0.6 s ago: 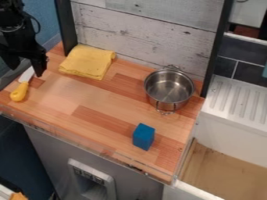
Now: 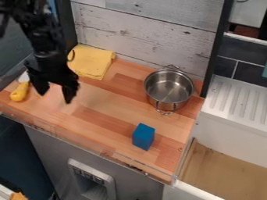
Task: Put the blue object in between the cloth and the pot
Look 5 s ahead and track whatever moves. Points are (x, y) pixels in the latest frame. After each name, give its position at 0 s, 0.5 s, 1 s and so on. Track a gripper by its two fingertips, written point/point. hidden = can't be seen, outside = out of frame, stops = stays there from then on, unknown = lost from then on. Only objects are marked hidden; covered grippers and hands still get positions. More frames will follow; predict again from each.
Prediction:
blue cube: (144, 137) (144, 137) (144, 137) (144, 137) (144, 138) (124, 119) (113, 86) (116, 74) (122, 71) stops
black robot gripper: (42, 95)/(68, 103) (76, 107)/(103, 117) (110, 120)/(138, 131) (130, 131)/(155, 148) (133, 139)/(151, 151) (113, 121)/(131, 131) (102, 89)/(120, 96) (107, 77)/(124, 83) (113, 74)/(129, 79) (111, 77)/(132, 84) (108, 67)/(130, 74)

